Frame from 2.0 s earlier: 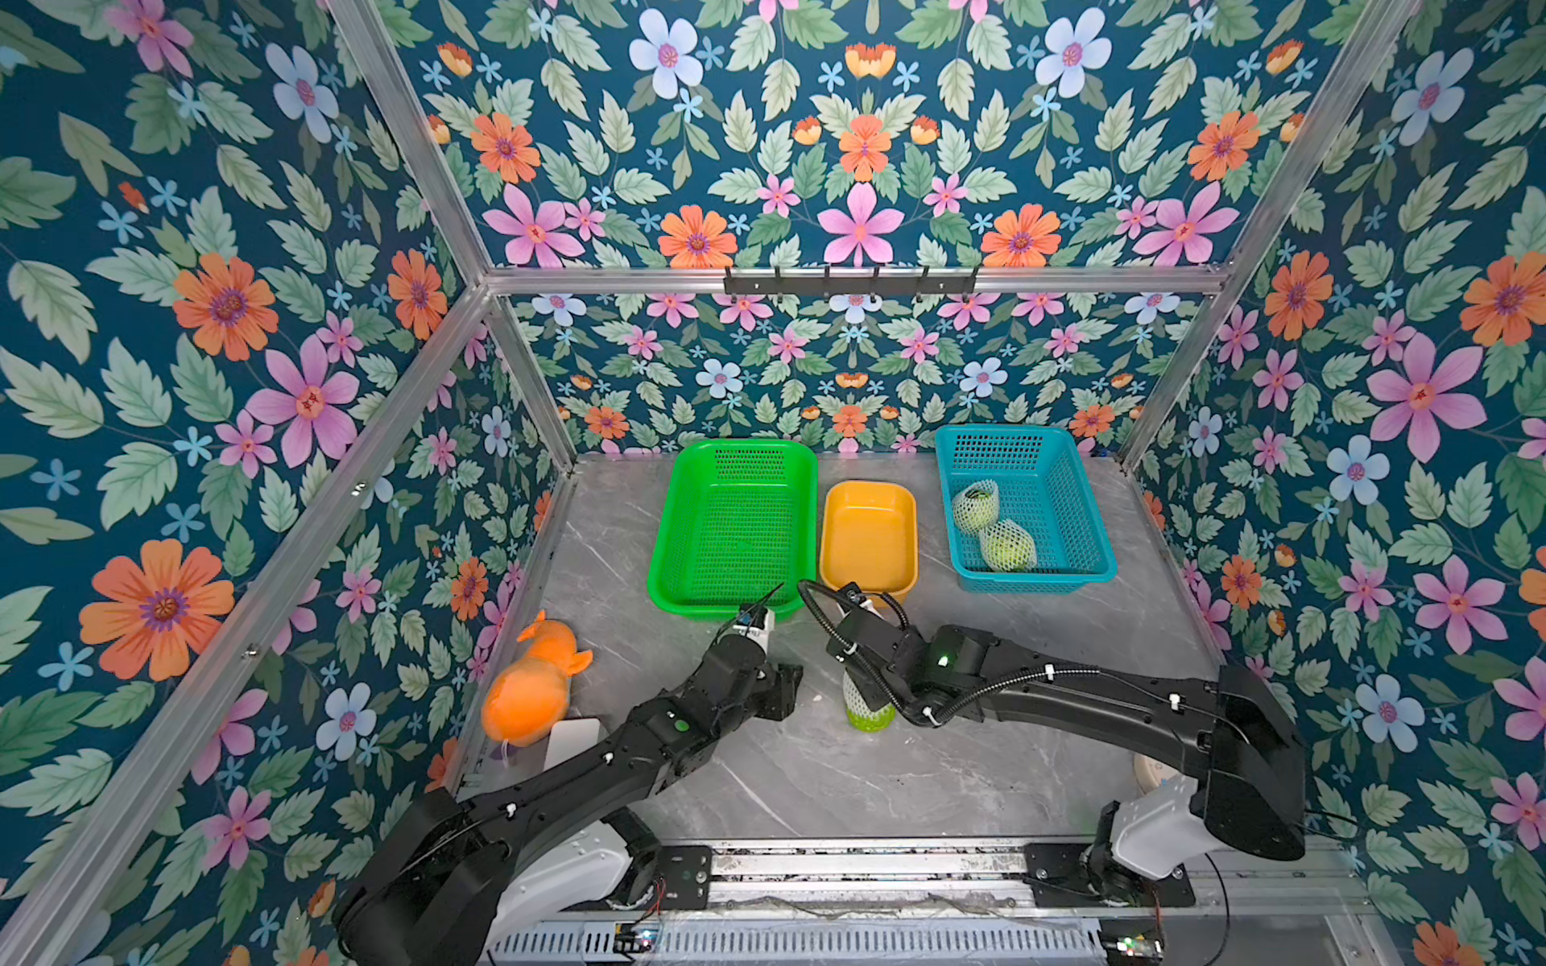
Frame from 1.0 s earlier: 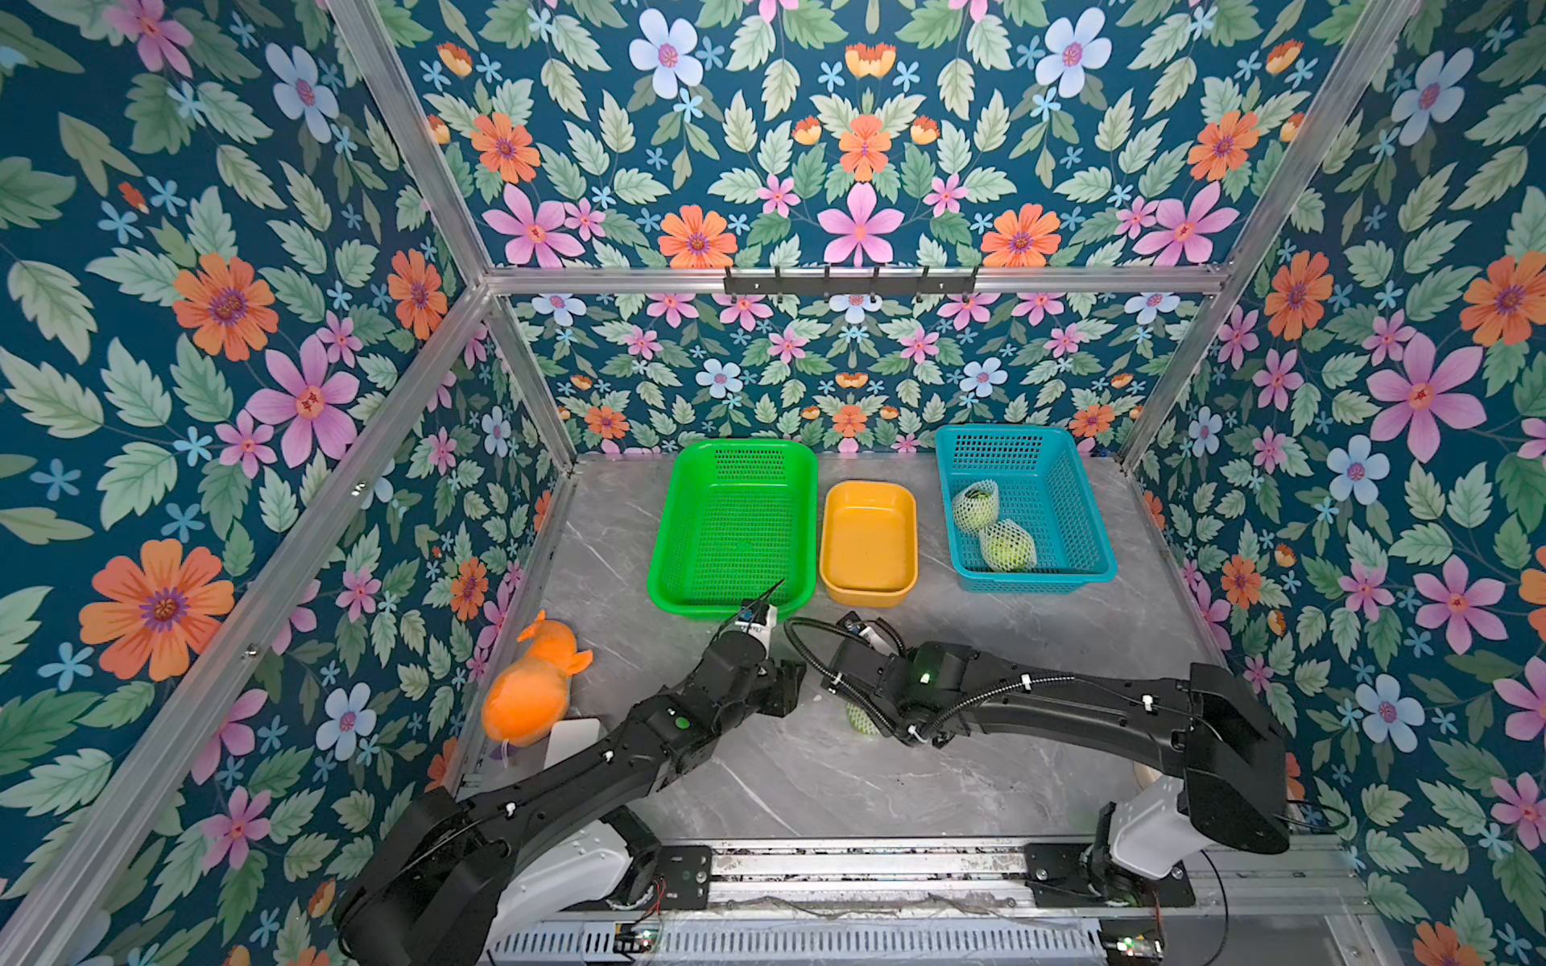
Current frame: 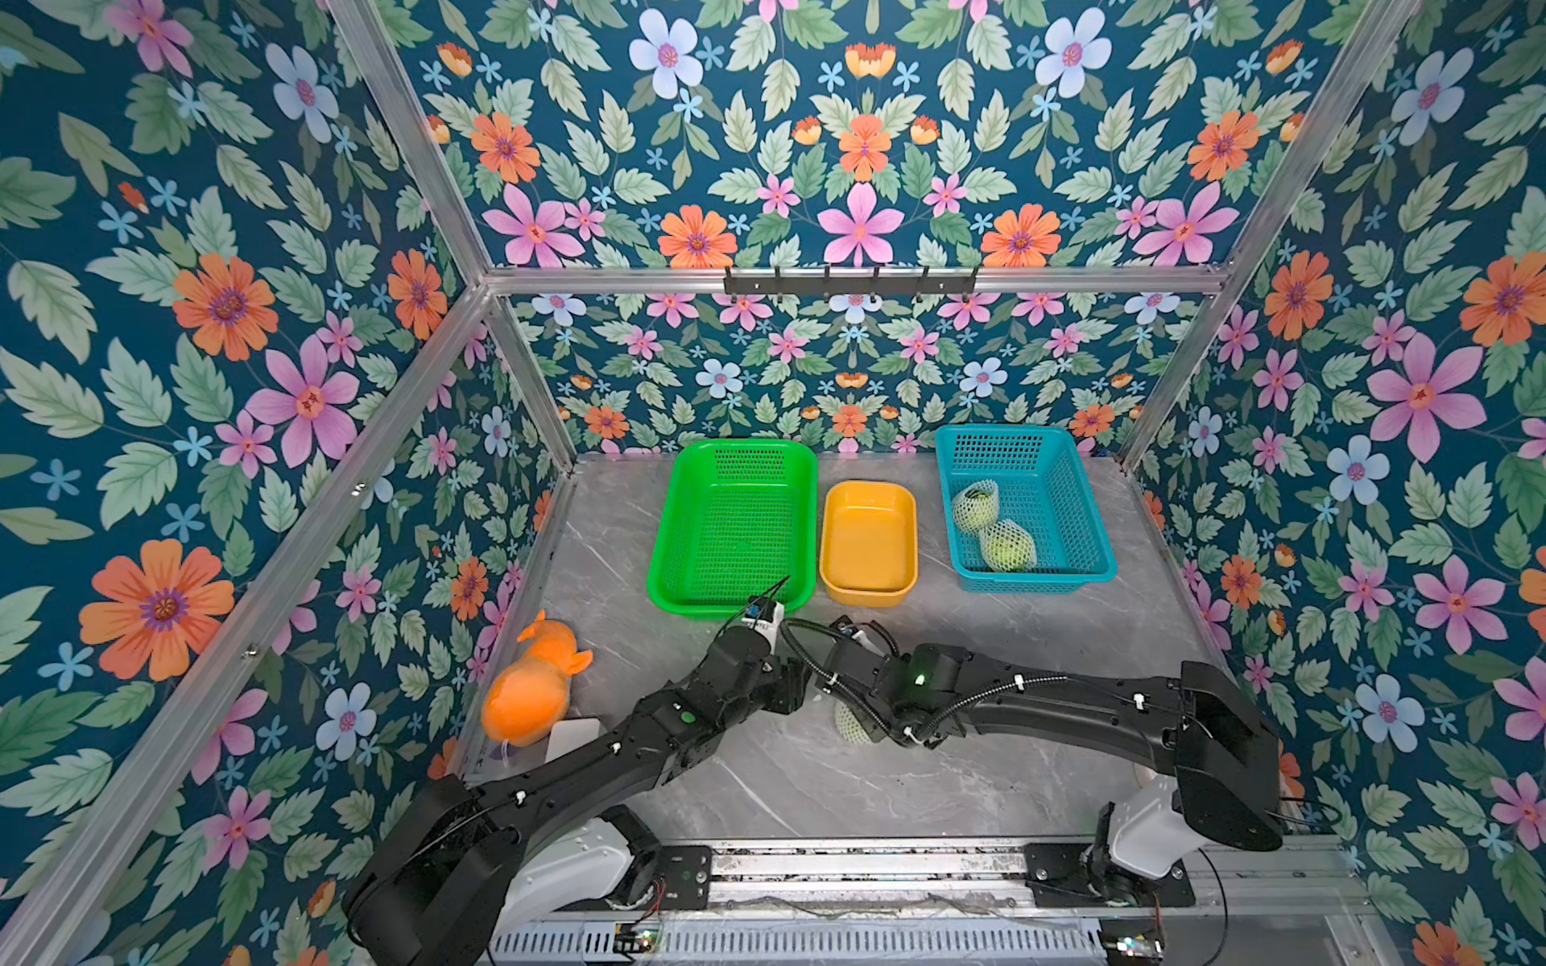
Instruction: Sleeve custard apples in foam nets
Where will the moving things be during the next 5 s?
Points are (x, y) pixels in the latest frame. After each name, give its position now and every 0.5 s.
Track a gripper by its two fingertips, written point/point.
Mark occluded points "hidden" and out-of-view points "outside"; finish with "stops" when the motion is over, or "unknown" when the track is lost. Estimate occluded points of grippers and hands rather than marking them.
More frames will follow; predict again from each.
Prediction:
robot's left gripper: (779, 660)/(811, 666) (784, 668)/(815, 674) (808, 694)/(836, 704) (803, 691)/(832, 700) (783, 685)/(817, 692) (782, 678)/(816, 685) (779, 679)/(813, 685) (780, 677)/(814, 683) (779, 677)/(814, 683) (797, 687)/(826, 691) (799, 696)/(827, 699)
robot's right gripper: (870, 697)/(889, 683) (860, 686)/(889, 667) (882, 685)/(904, 676) (887, 691)/(889, 691) (876, 693)/(892, 687) (874, 683)/(894, 674) (870, 701)/(872, 700) (859, 712)/(861, 711) (850, 707)/(893, 686) (896, 720)/(912, 716) (878, 714)/(893, 712)

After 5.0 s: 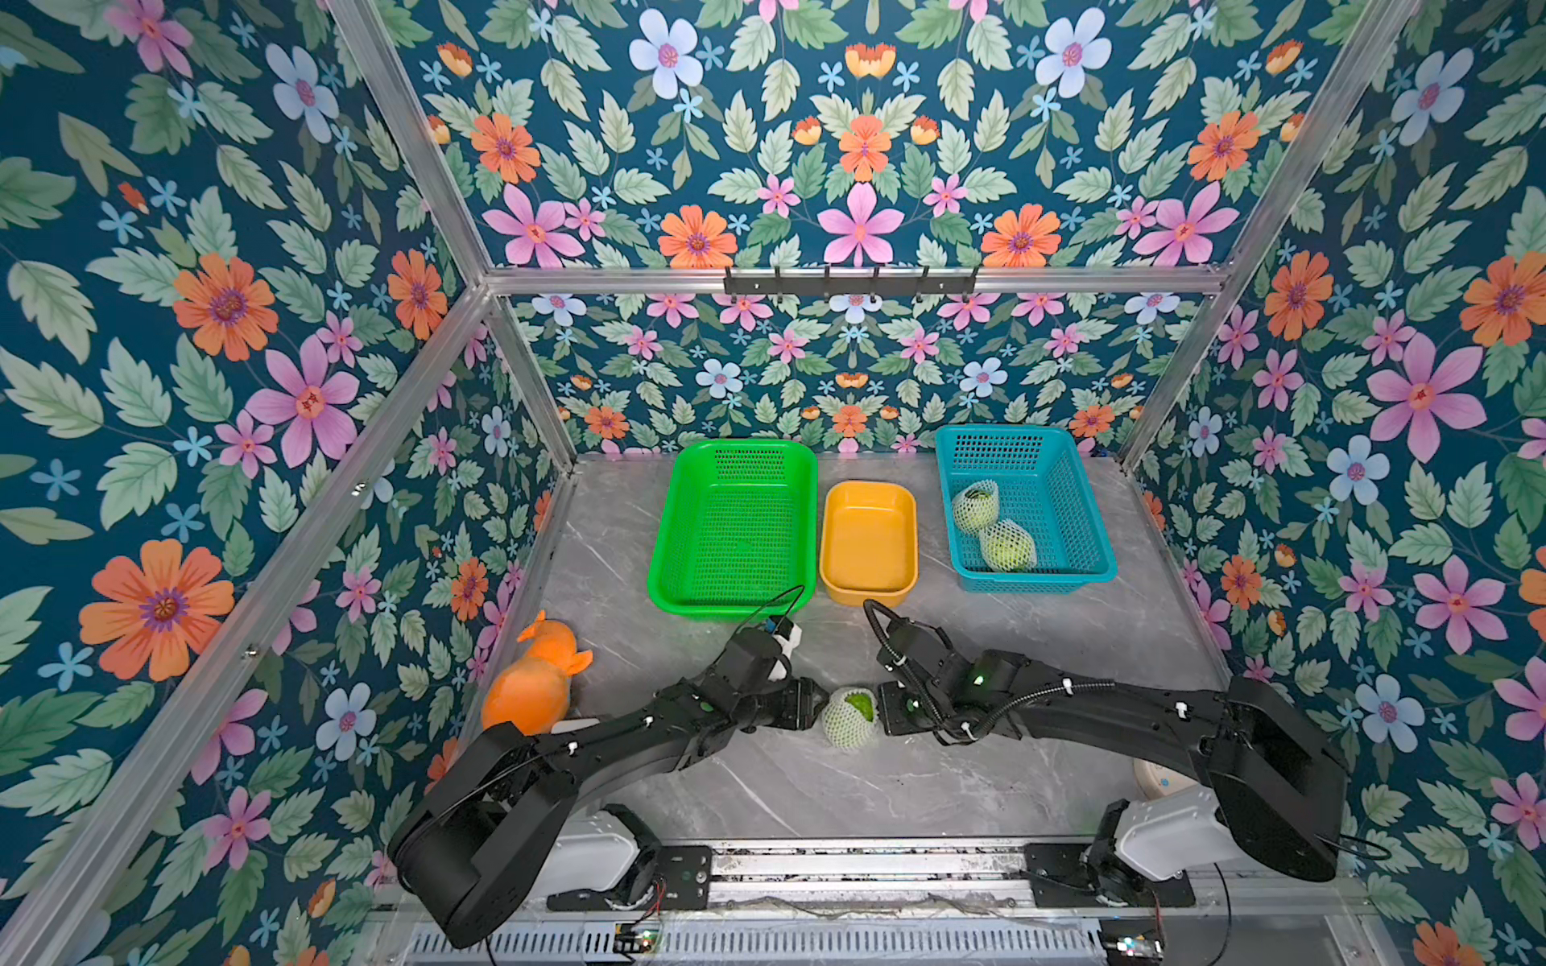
green custard apple: (848, 720) (846, 722) (846, 711) (848, 699) stops
white foam net: (848, 720) (846, 722) (846, 710) (848, 697) stops
robot's left gripper: (799, 696)/(827, 699) (799, 701)/(826, 705) (793, 702)/(821, 705) (768, 694)/(807, 698) (772, 685)/(810, 689) (785, 685)/(822, 689) (782, 689)/(819, 693) (783, 680)/(818, 684) (774, 678)/(813, 683) (775, 687)/(814, 693) (788, 690)/(825, 696)
robot's right gripper: (878, 714)/(893, 712) (877, 718)/(890, 717) (870, 720)/(893, 718) (872, 714)/(900, 710) (899, 686)/(926, 682) (879, 687)/(905, 685) (874, 696)/(899, 695) (872, 696)/(896, 696) (894, 692)/(922, 690) (880, 660)/(907, 655) (874, 670)/(900, 665)

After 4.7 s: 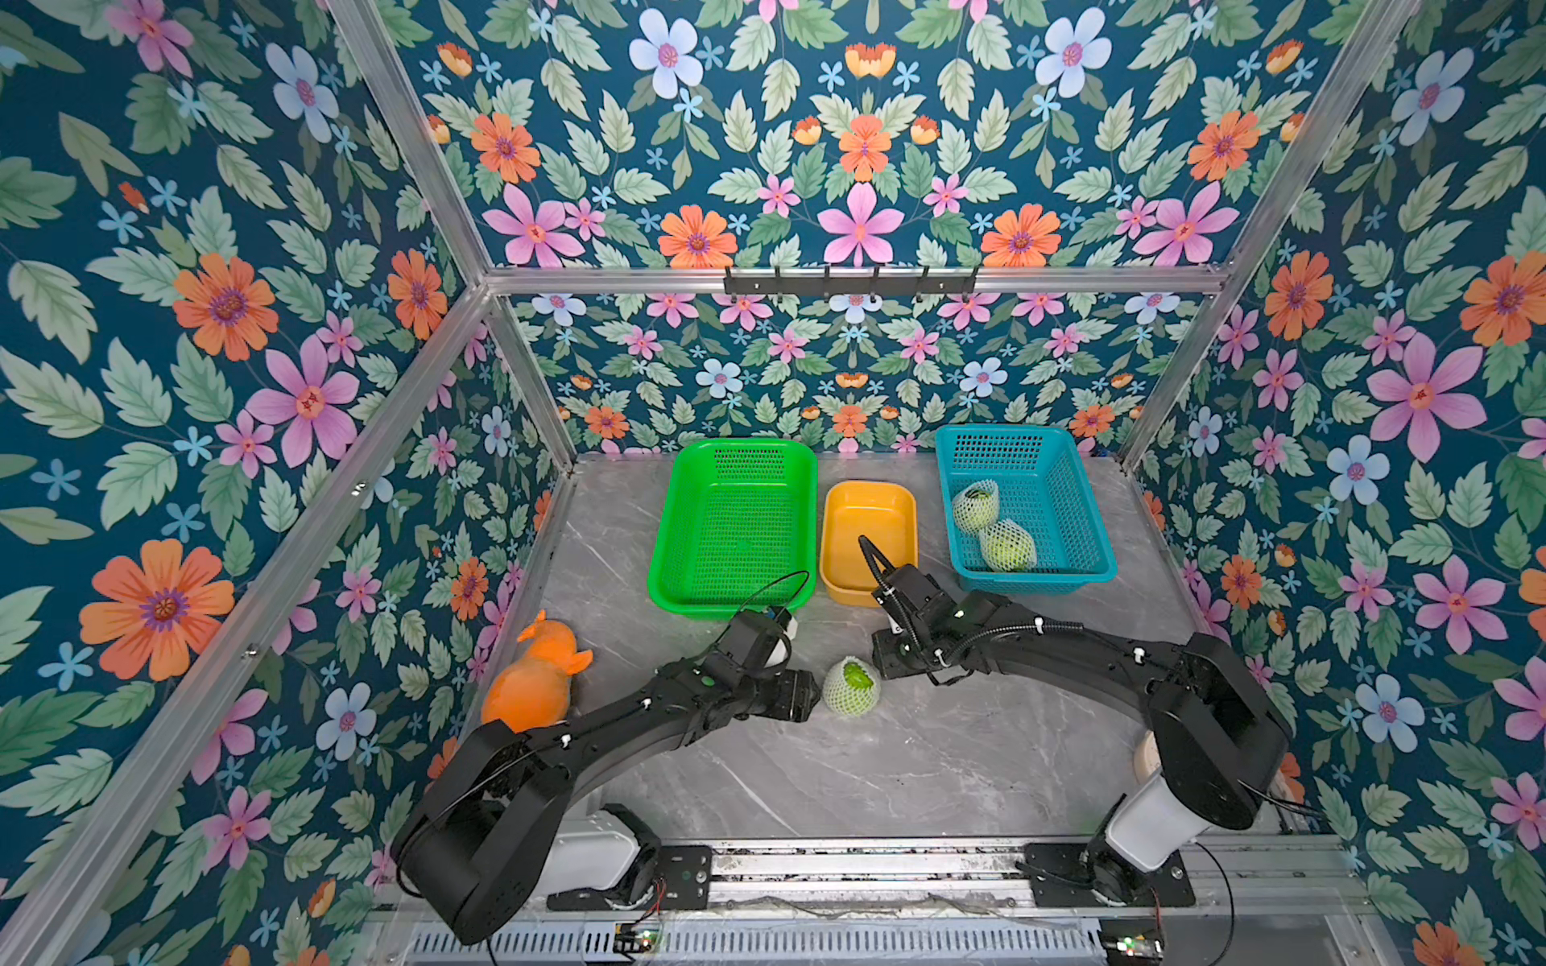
robot's left gripper: (782, 691)/(819, 697) (790, 691)/(826, 697) (791, 688)/(827, 693) (793, 680)/(828, 686) (790, 682)/(826, 688) (790, 683)/(826, 689) (768, 678)/(808, 681) (738, 660)/(781, 654) stops
robot's right gripper: (874, 662)/(902, 657) (871, 672)/(897, 668) (877, 678)/(904, 674) (881, 681)/(912, 676) (879, 671)/(924, 664) (892, 668)/(943, 661) (867, 685)/(922, 662) (836, 686)/(885, 665) stops

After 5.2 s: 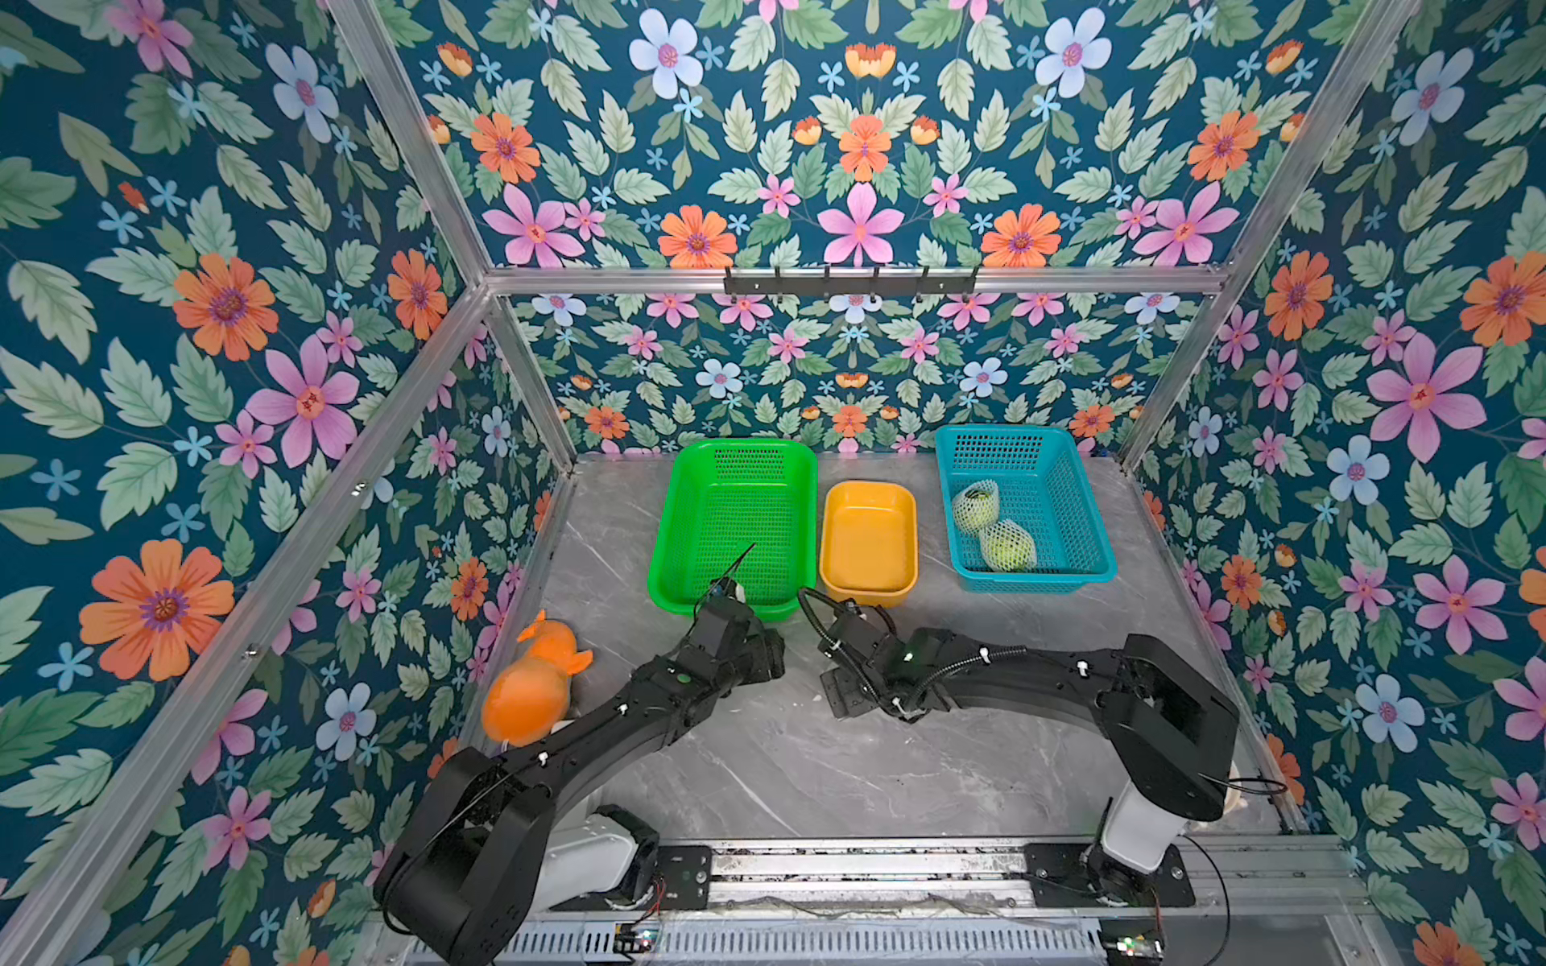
green custard apple: hidden hidden (865, 647) (877, 627) (886, 606) (891, 590) (891, 592) (897, 606) stops
white foam net: hidden hidden (862, 645) (873, 624) (881, 603) (887, 587) (889, 589) (894, 604) stops
robot's left gripper: (739, 650)/(781, 644) (739, 651)/(781, 645) (742, 650)/(784, 644) (783, 626)/(822, 627) (778, 629)/(818, 636) (770, 633)/(811, 639) (768, 598)/(820, 611) (828, 576)/(872, 612) (872, 586)/(907, 624) (879, 594)/(912, 629) (887, 601)/(909, 625)
robot's right gripper: (833, 693)/(883, 672) (833, 688)/(880, 671) (847, 652)/(887, 646) (872, 605)/(895, 618) (874, 601)/(888, 621) (885, 576)/(890, 599) (885, 582)/(891, 605) (887, 598)/(898, 620) stops

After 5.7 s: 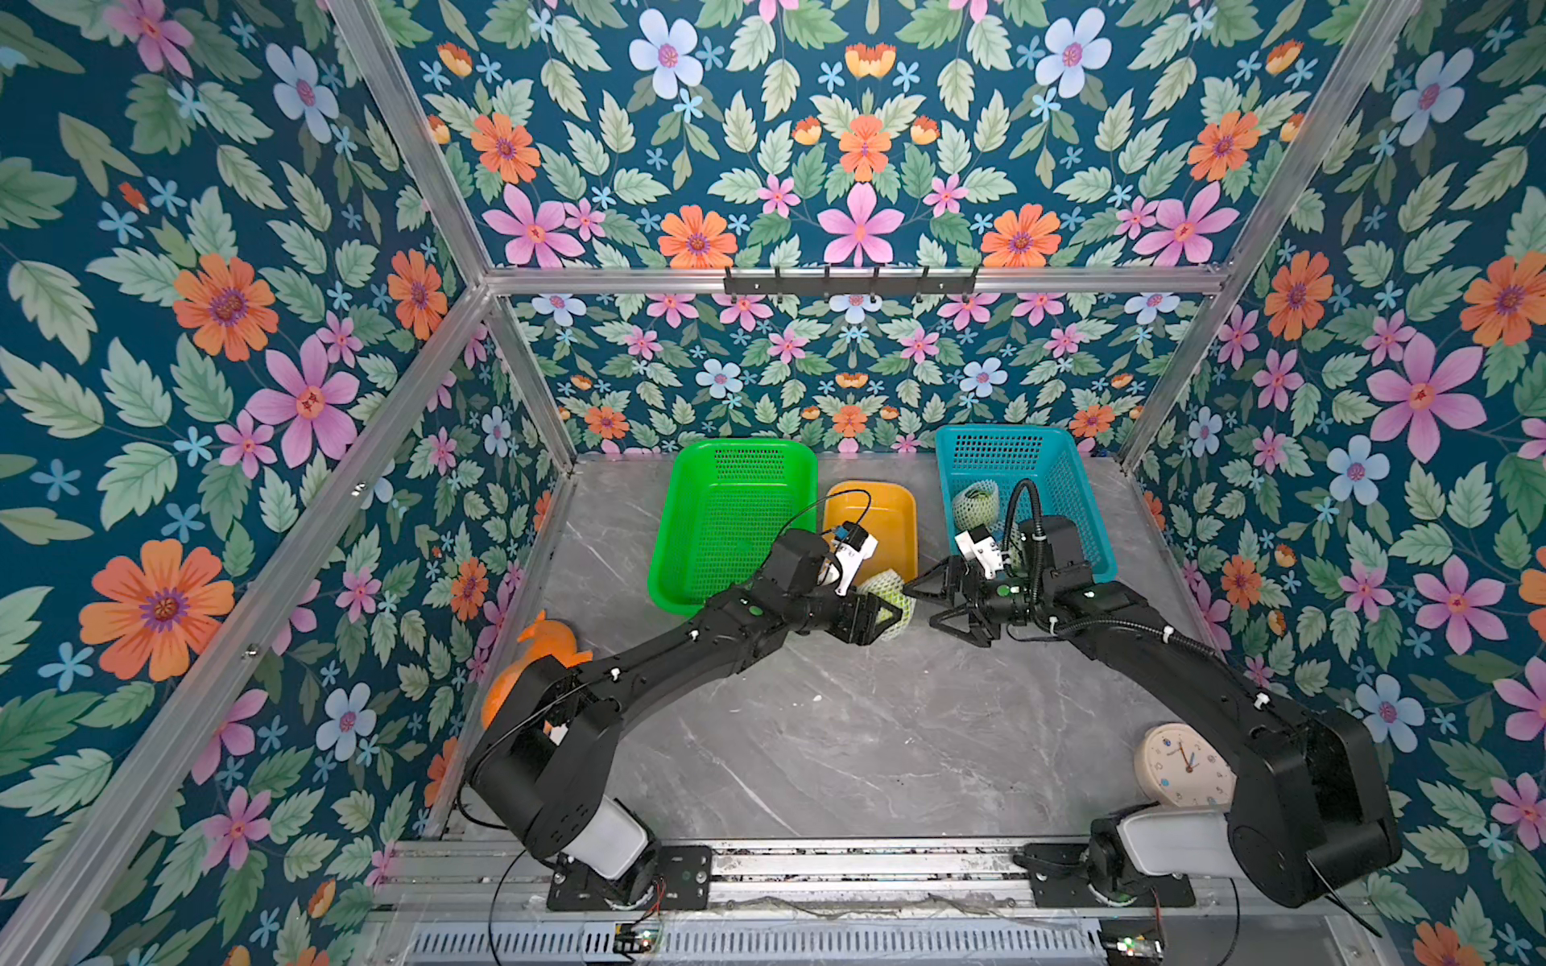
green custard apple: (884, 609) (879, 589) (882, 591) (886, 596) (888, 597) (891, 599) (923, 583) (1007, 515) (1033, 500) (1023, 504) (1018, 503)
white foam net: (884, 606) (882, 584) (883, 586) (886, 592) (888, 595) (891, 597) (920, 583) (1004, 515) (1030, 500) stops
robot's left gripper: (870, 600)/(900, 614) (866, 581)/(898, 592) (872, 582)/(904, 593) (871, 588)/(902, 600) (877, 591)/(908, 605) (868, 589)/(913, 608) (850, 588)/(899, 608) (812, 583)/(864, 593) stops
robot's right gripper: (904, 588)/(928, 620) (906, 583)/(929, 612) (889, 574)/(913, 601) (877, 578)/(899, 600) (872, 577)/(896, 601) (876, 581)/(894, 599) (902, 569)/(920, 592) (1007, 488)/(1027, 516) (1025, 471)/(1047, 499) (1009, 487)/(1034, 515) (1000, 489)/(1037, 522)

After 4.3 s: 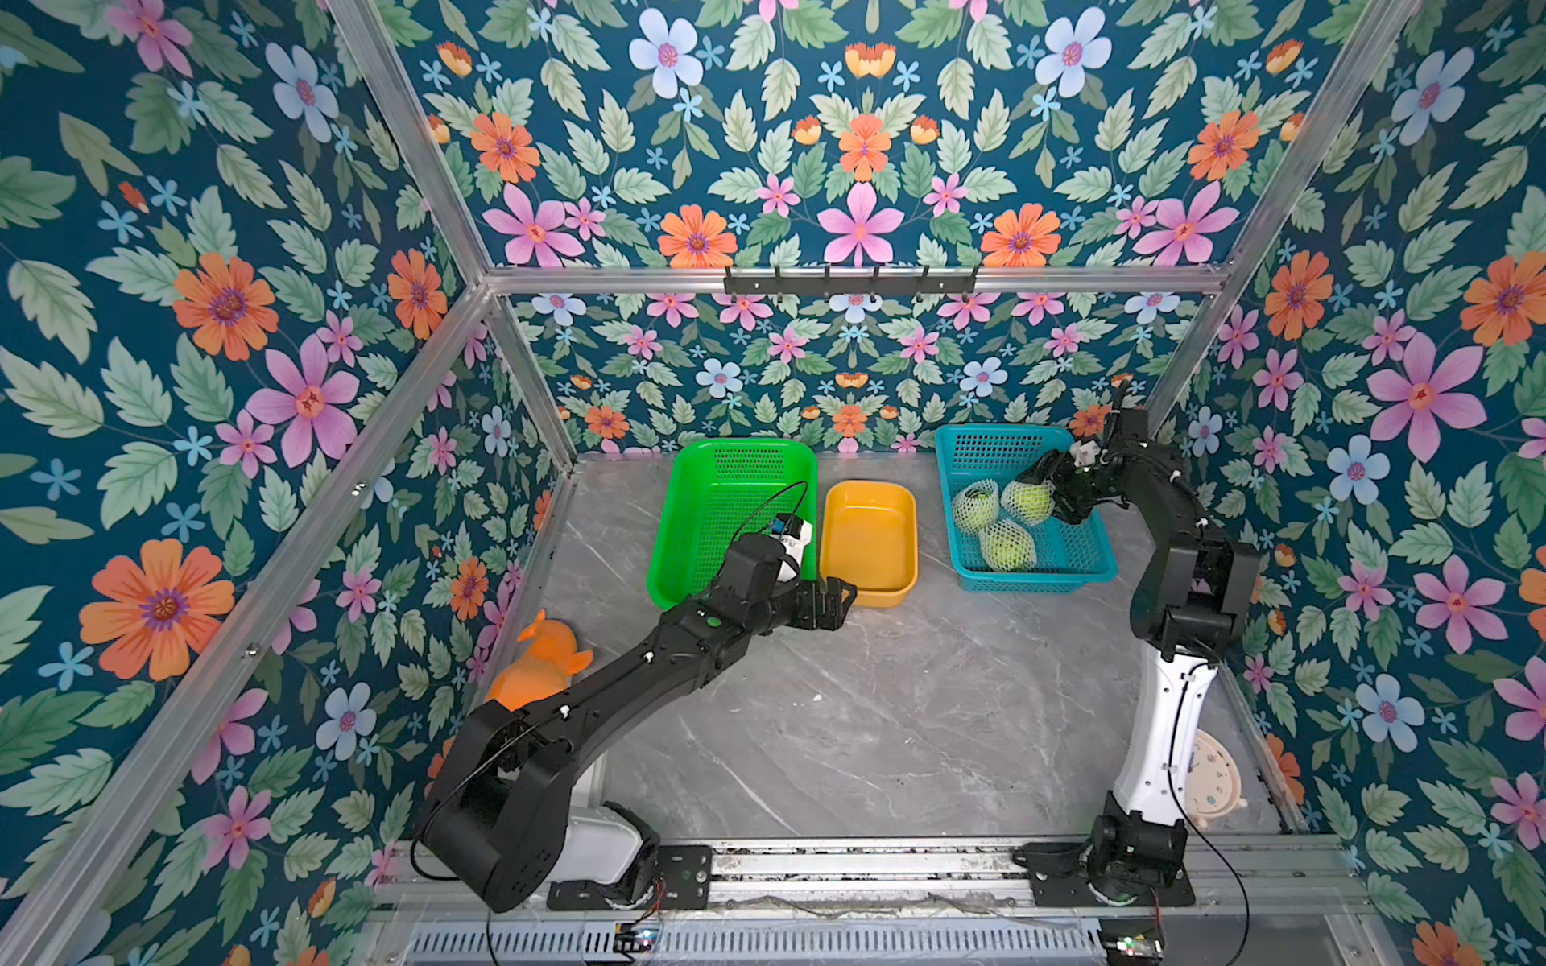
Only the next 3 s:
green custard apple: (1029, 500) (1014, 510) (1024, 493) (1008, 476) stops
robot's left gripper: (804, 585)/(855, 592) (808, 582)/(858, 588) (810, 576)/(860, 582) (758, 566)/(814, 566) (610, 600)/(673, 585) (589, 616)/(650, 600) (599, 598)/(661, 585)
robot's right gripper: (1019, 477)/(1042, 506) (1001, 492)/(1030, 518) (1010, 476)/(1048, 508) (1027, 489)/(1073, 519) (1041, 624)/(1097, 647) (1012, 617)/(1071, 617) (1026, 586)/(1087, 591)

